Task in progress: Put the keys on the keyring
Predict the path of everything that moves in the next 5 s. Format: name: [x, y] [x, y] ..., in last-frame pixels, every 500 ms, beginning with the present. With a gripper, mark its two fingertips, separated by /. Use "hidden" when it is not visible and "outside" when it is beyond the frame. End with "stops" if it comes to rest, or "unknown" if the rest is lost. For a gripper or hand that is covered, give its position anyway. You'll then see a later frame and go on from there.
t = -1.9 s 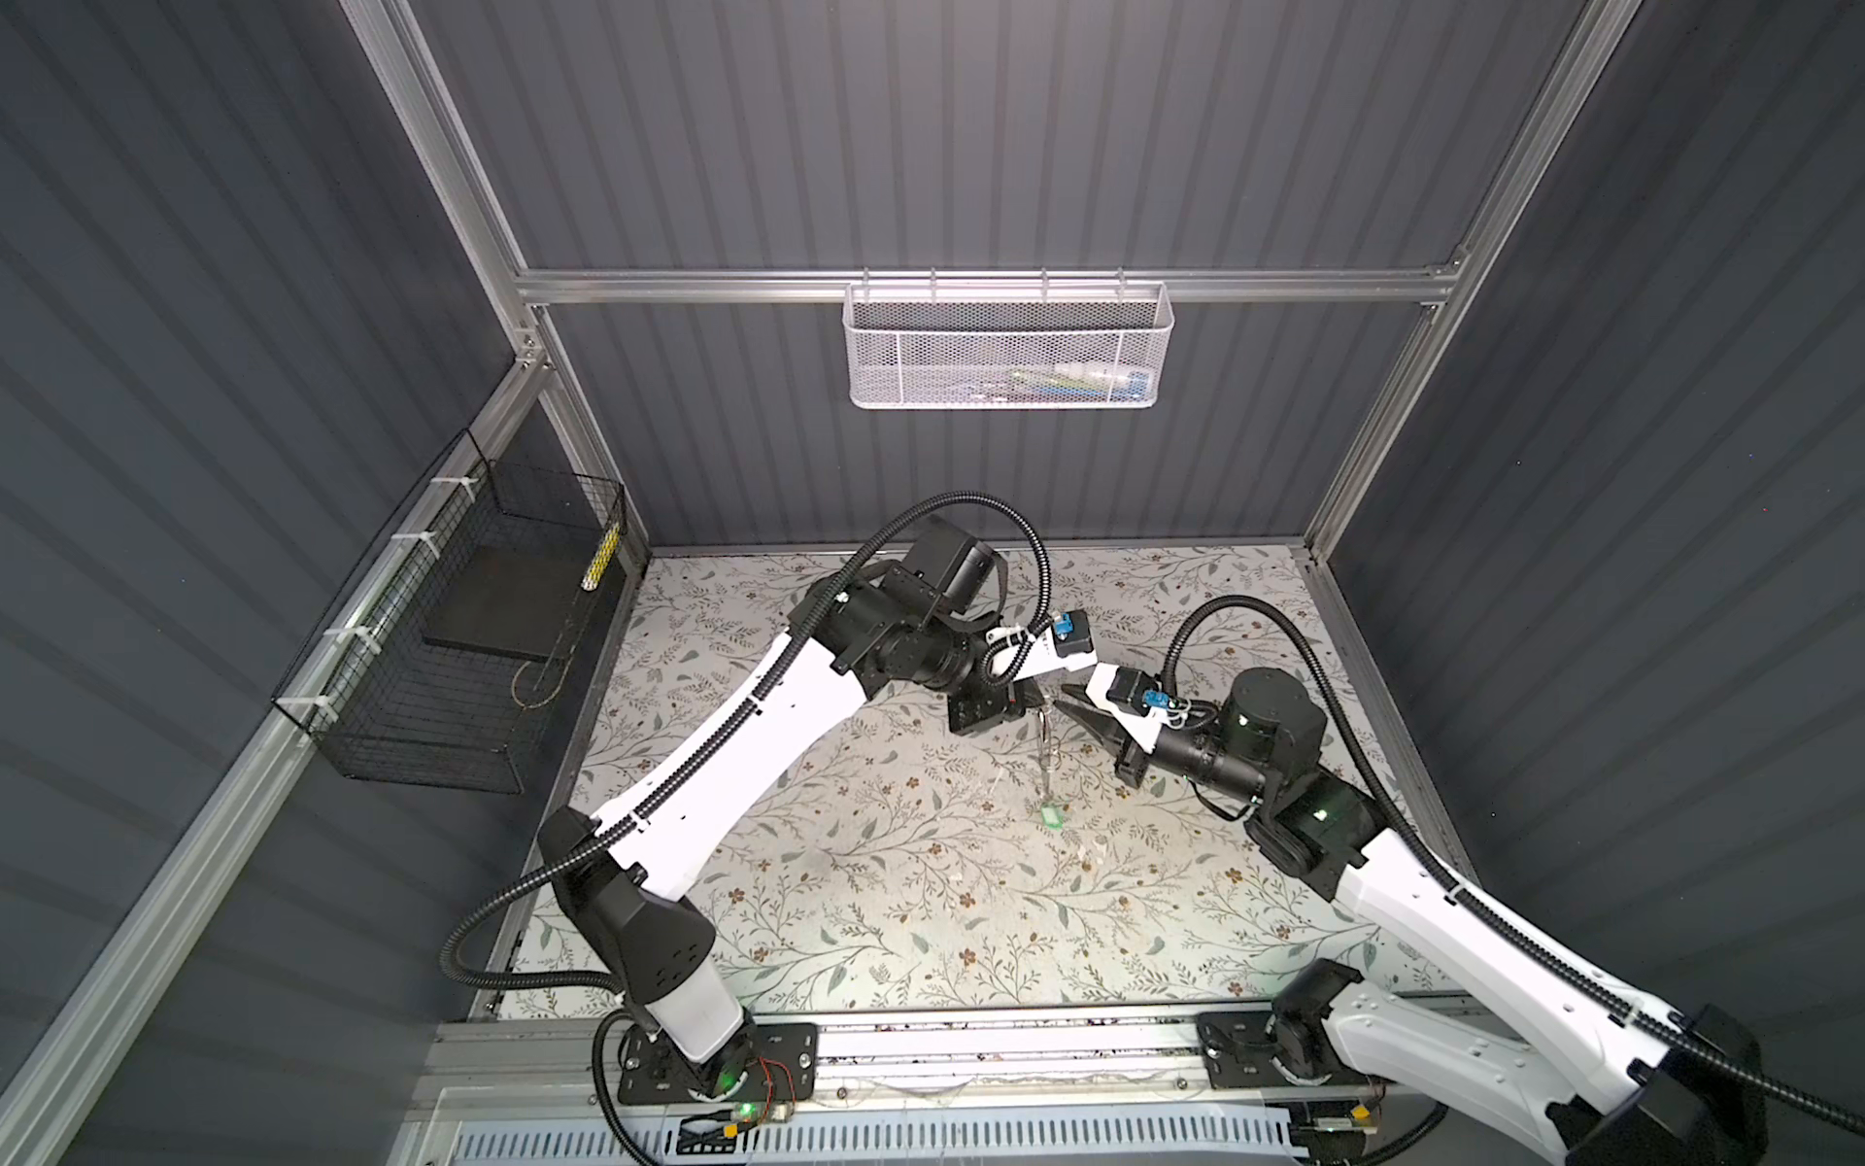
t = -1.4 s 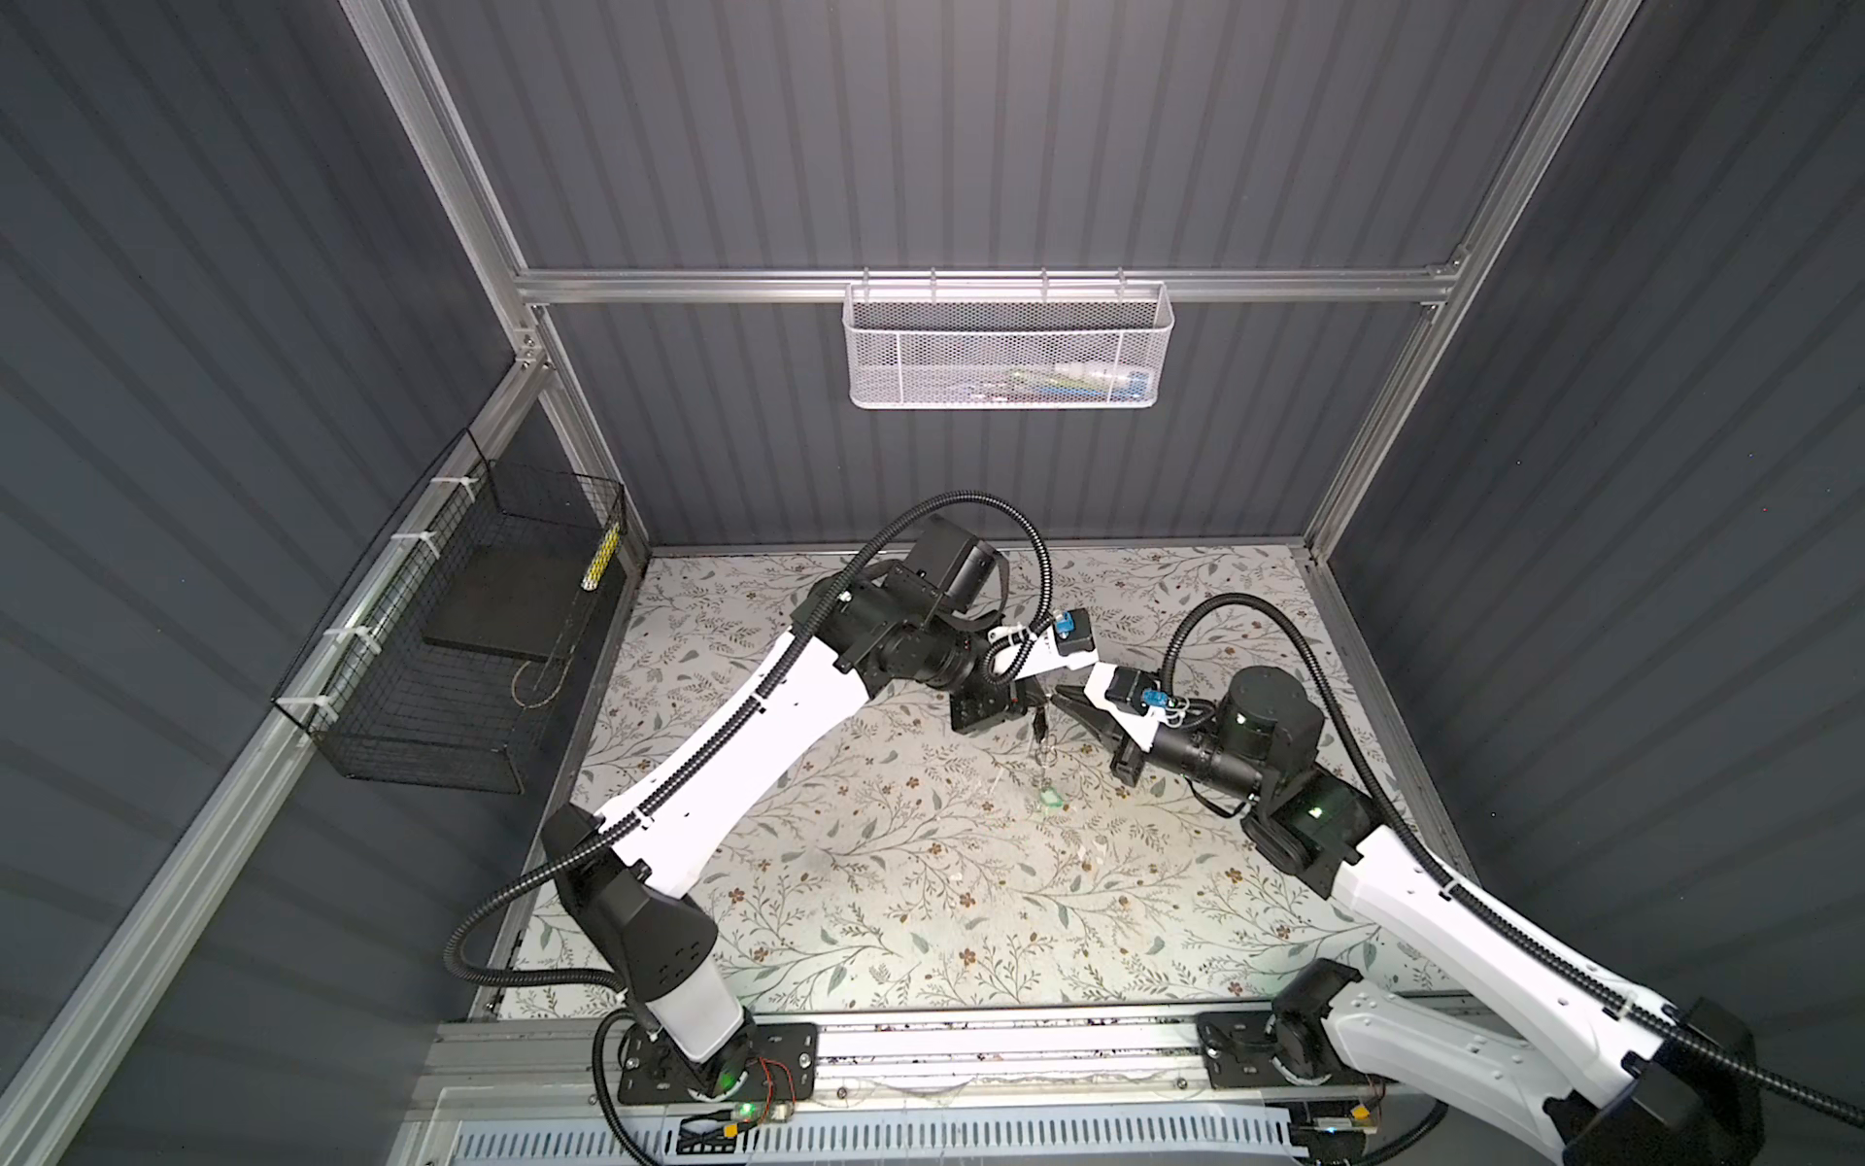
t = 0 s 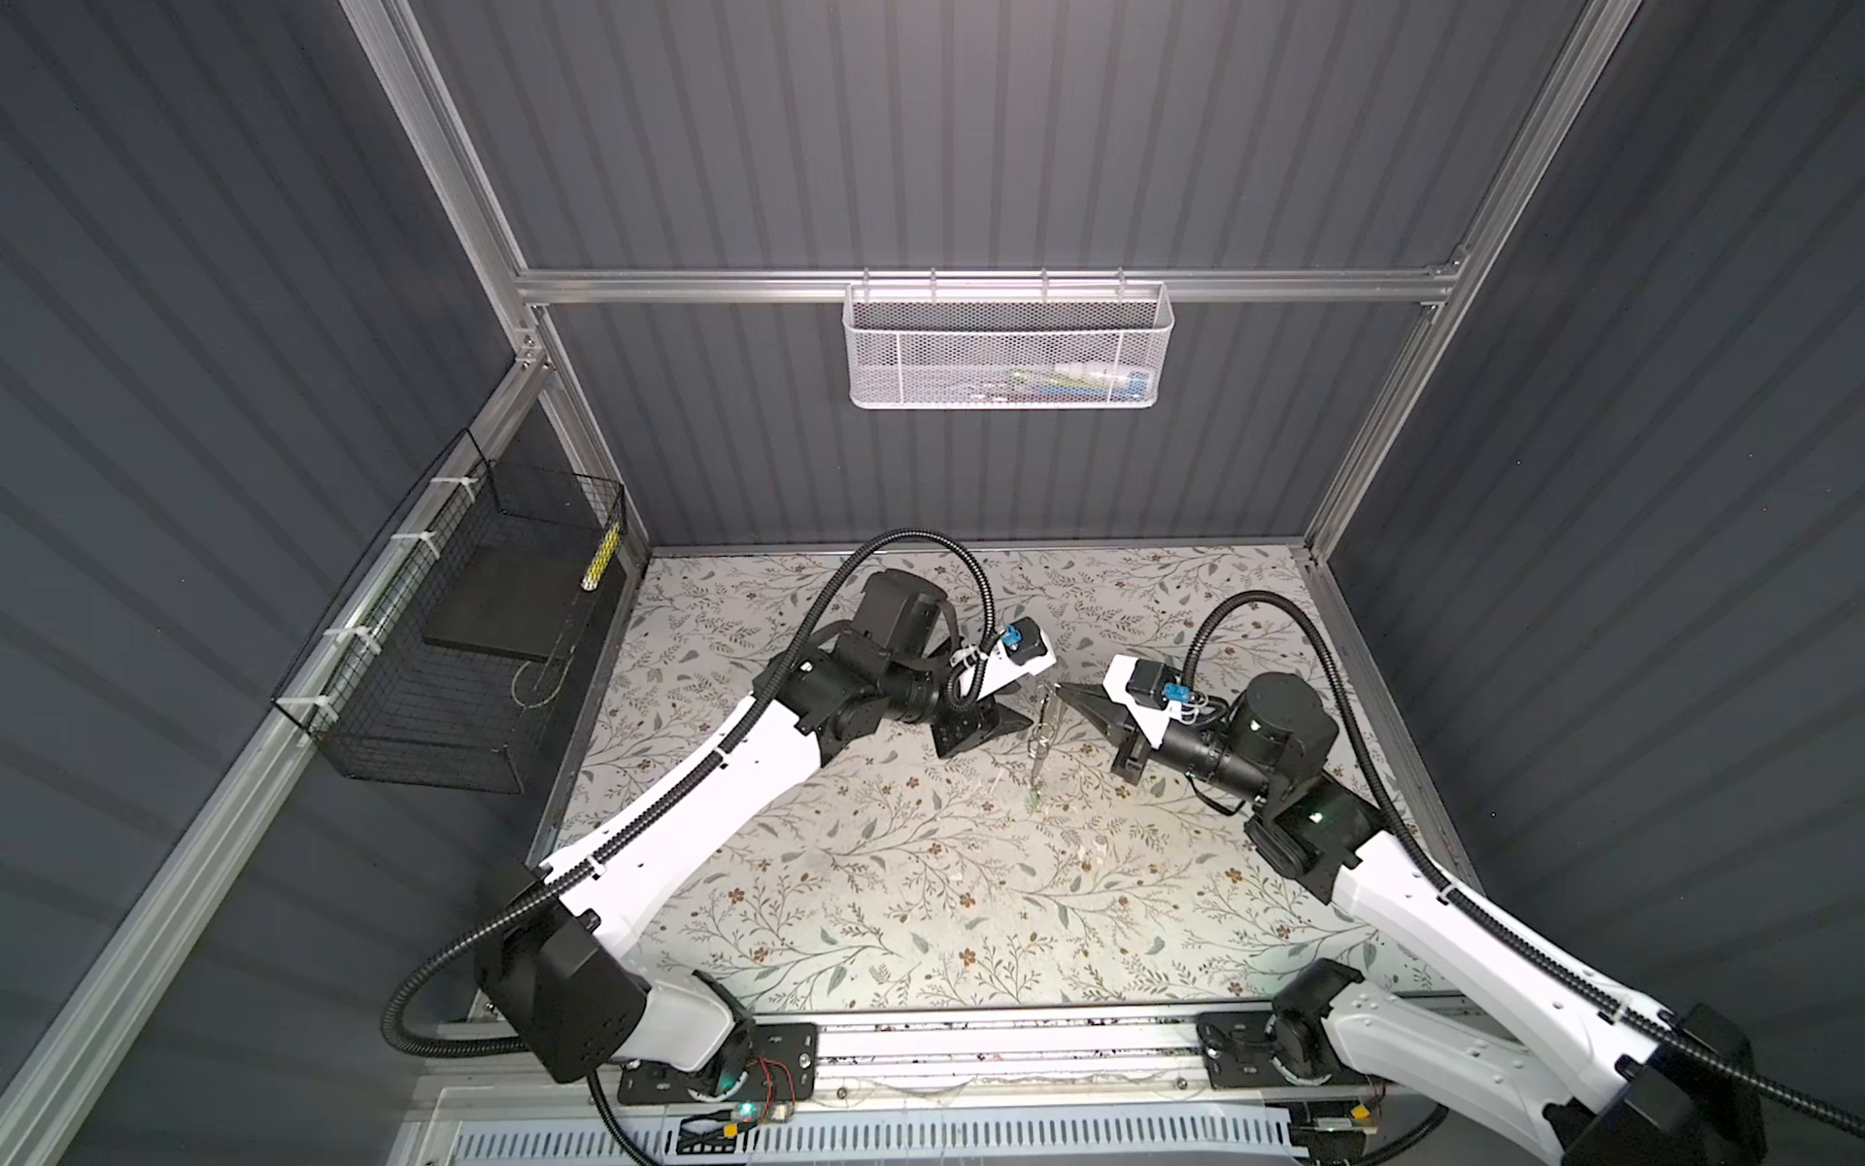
robot's left gripper: [1016, 689]/[1027, 721] [1031, 682]/[1042, 710] [1042, 670]/[1054, 698] [1045, 669]/[1054, 688] [1044, 666]/[1054, 688] [1035, 665]/[1045, 697] [1024, 664]/[1027, 695] [1037, 674]/[1039, 704] [1041, 666]/[1046, 692] [1048, 672]/[1050, 689] [1056, 679]/[1058, 693]

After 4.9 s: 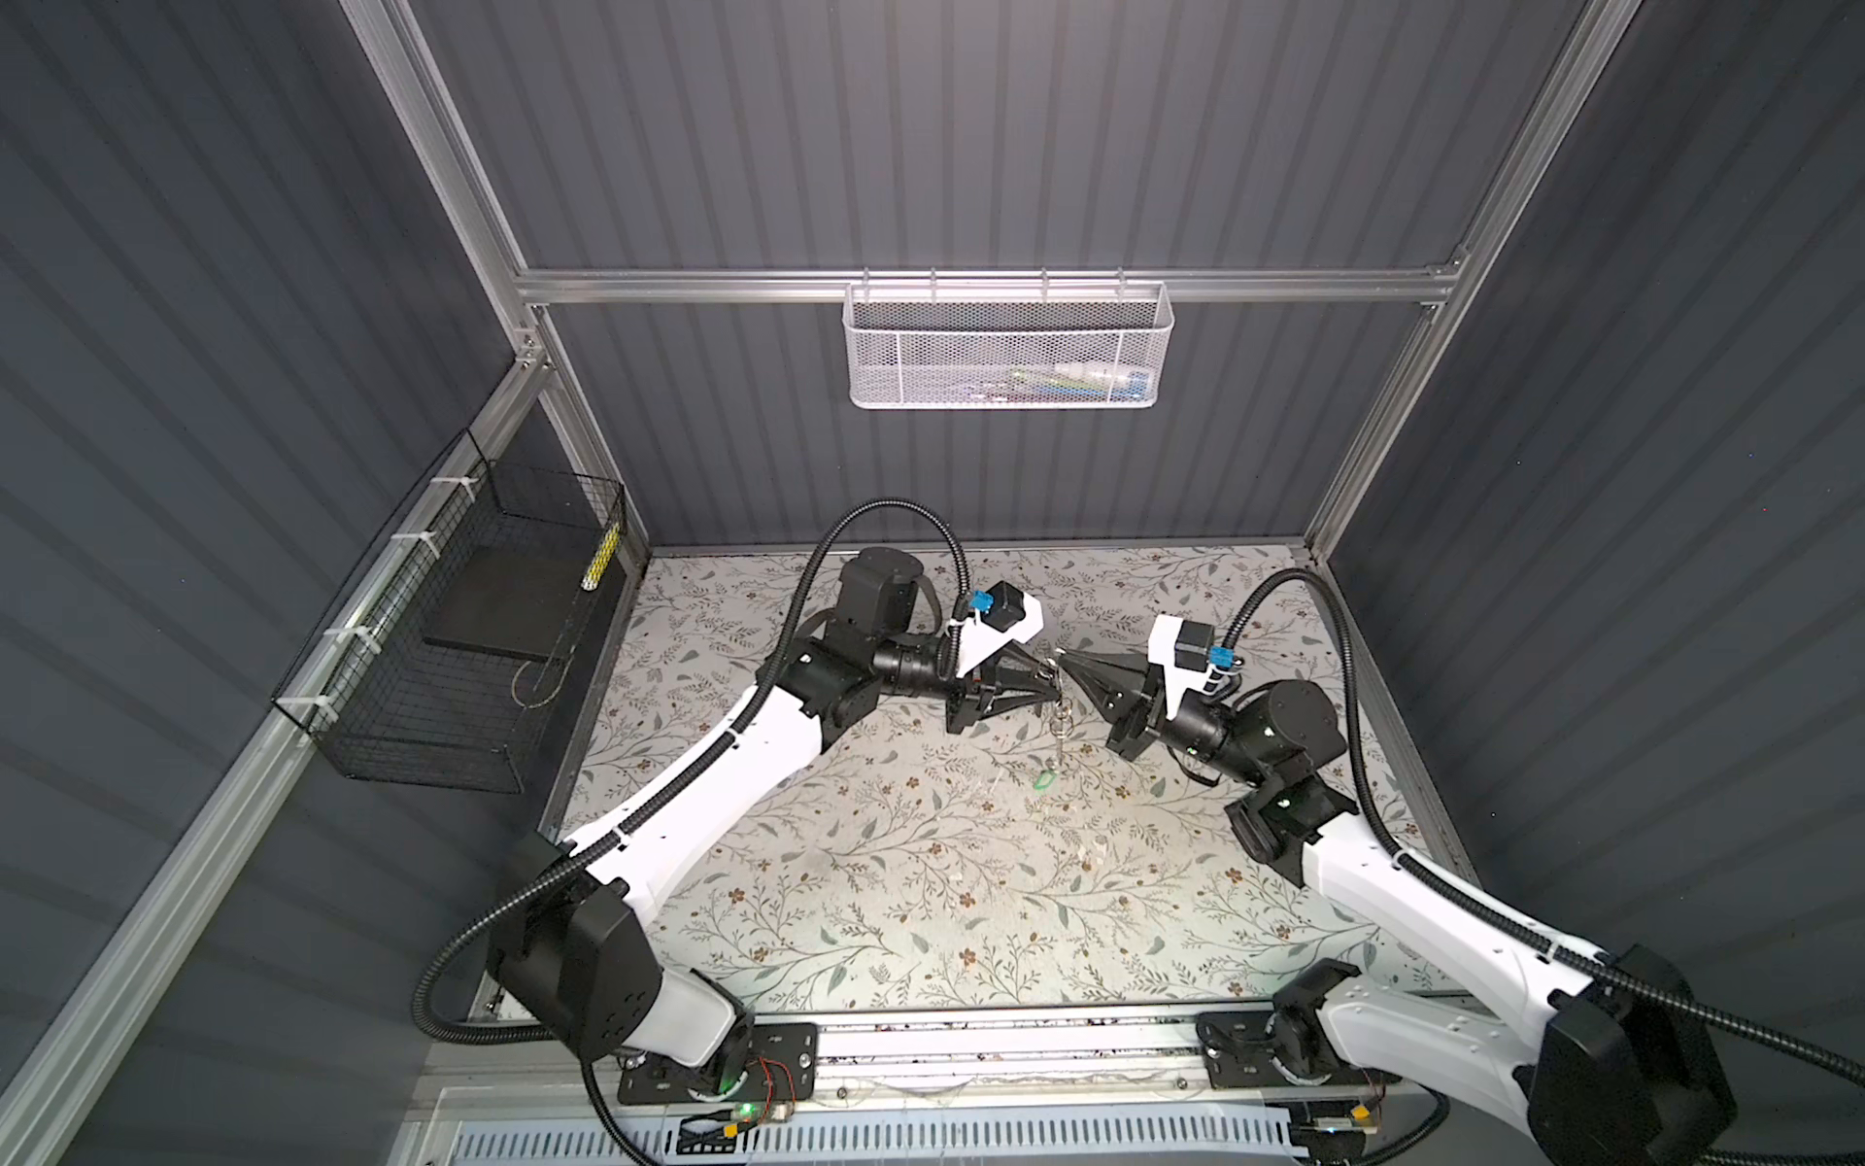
key with green tag: [1043, 778] [1091, 763] [1037, 771] [1051, 786] [1071, 786] [1027, 784] [1005, 776] [1005, 763] [1003, 757] [1021, 791] [1040, 770]
robot's left gripper: [1054, 679]/[1056, 694] [1066, 679]/[1067, 693] [1054, 667]/[1059, 702] [1016, 650]/[1026, 688] [1040, 630]/[1044, 658] [1050, 652]/[1052, 664] [1050, 662]/[1050, 662] [1051, 668]/[1051, 668] [1050, 672]/[1050, 673] [1054, 676]/[1054, 676] [1049, 647]/[1052, 690]

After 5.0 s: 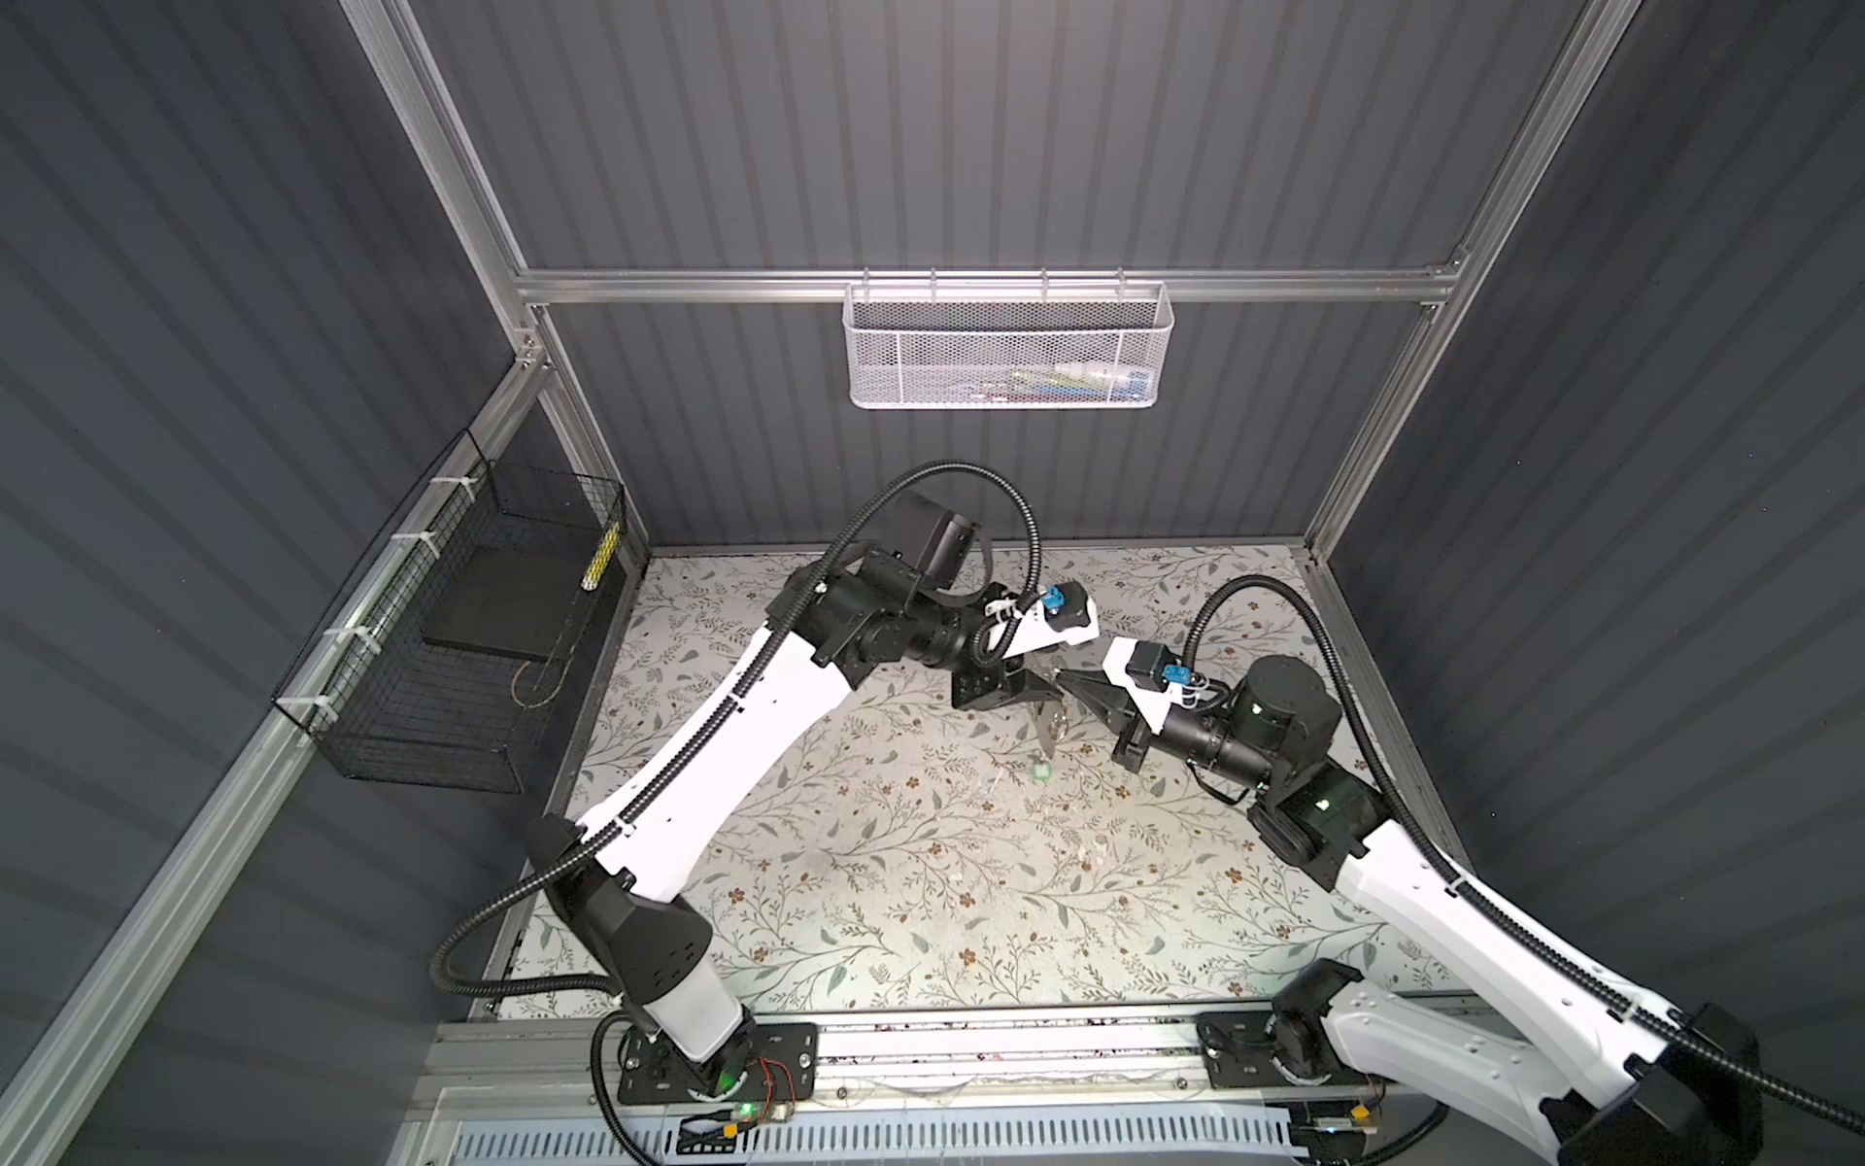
key with green tag: [1040, 770] [1032, 750] [1035, 764] [1041, 794] [1043, 776] [1095, 757] [1031, 790] [1048, 786] [1041, 796] [1059, 795] [1074, 796]
robot's left gripper: [1049, 647]/[1052, 689] [1013, 638]/[1024, 672] [1029, 657]/[1036, 682] [1043, 665]/[1049, 690] [1050, 682]/[1051, 688] [1061, 687]/[1062, 689] [1057, 679]/[1057, 681] [1043, 681]/[1043, 683] stops

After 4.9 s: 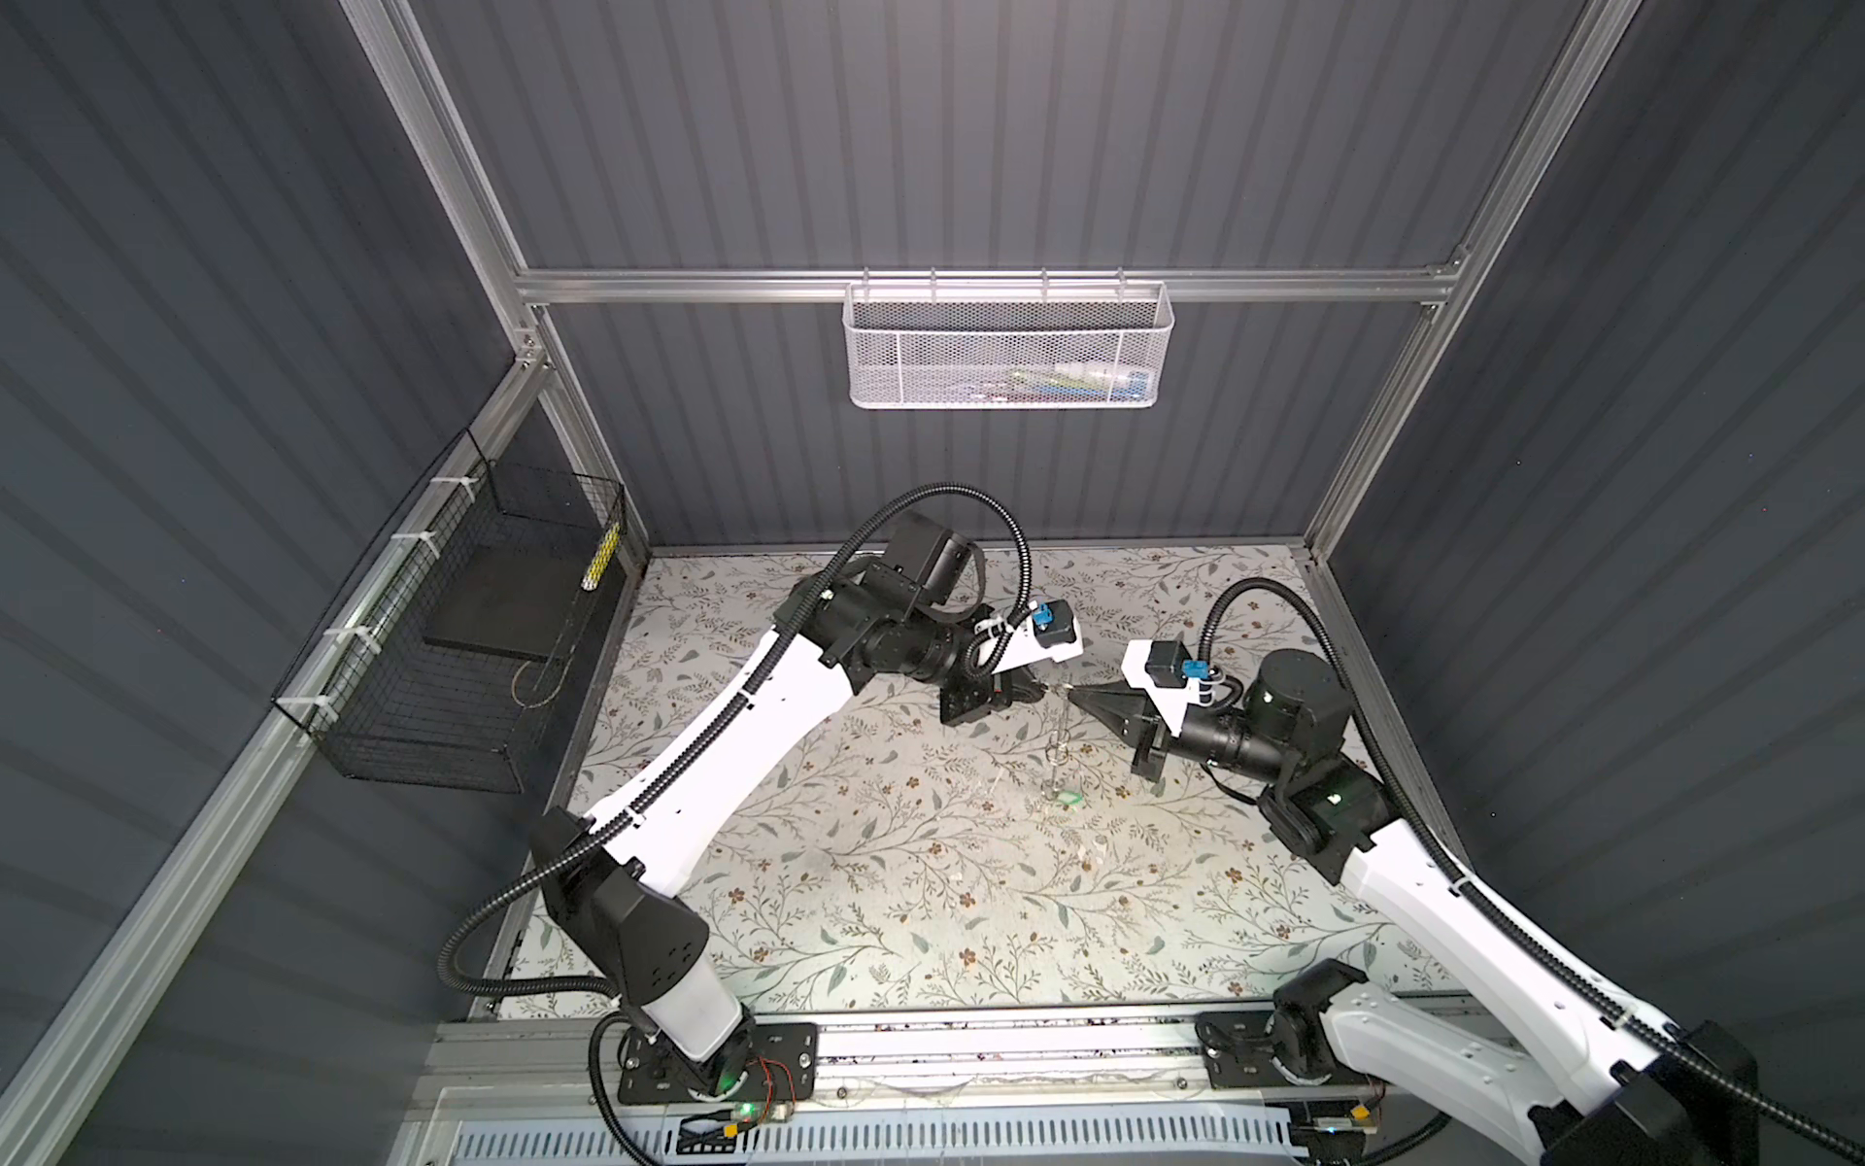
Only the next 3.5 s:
large flat metal keyring: [1058, 732] [1092, 718] [1127, 705] [1115, 735] [1064, 762] [1040, 767] stops
key with green tag: [1067, 799] [1093, 789] [1119, 780] [1153, 778] [1143, 781] stops
key with black tag: [1032, 691] [1069, 683] [1106, 675] [1060, 720] [988, 769] [959, 787] stops
robot's left gripper: [1033, 690]/[1033, 692] [1037, 684]/[1037, 686] [1114, 664]/[1115, 666] [1096, 707]/[1096, 708] [991, 766]/[991, 768] [937, 769]/[949, 798] [805, 695]/[865, 728] [741, 719]/[806, 724]
robot's right gripper: [1071, 692]/[1072, 692] [1071, 690]/[1071, 689] [1179, 652]/[1207, 638] [1201, 676]/[1235, 667] [1181, 705]/[1215, 696] [1176, 710]/[1213, 701] [1209, 703]/[1283, 701] [1209, 712]/[1274, 716]

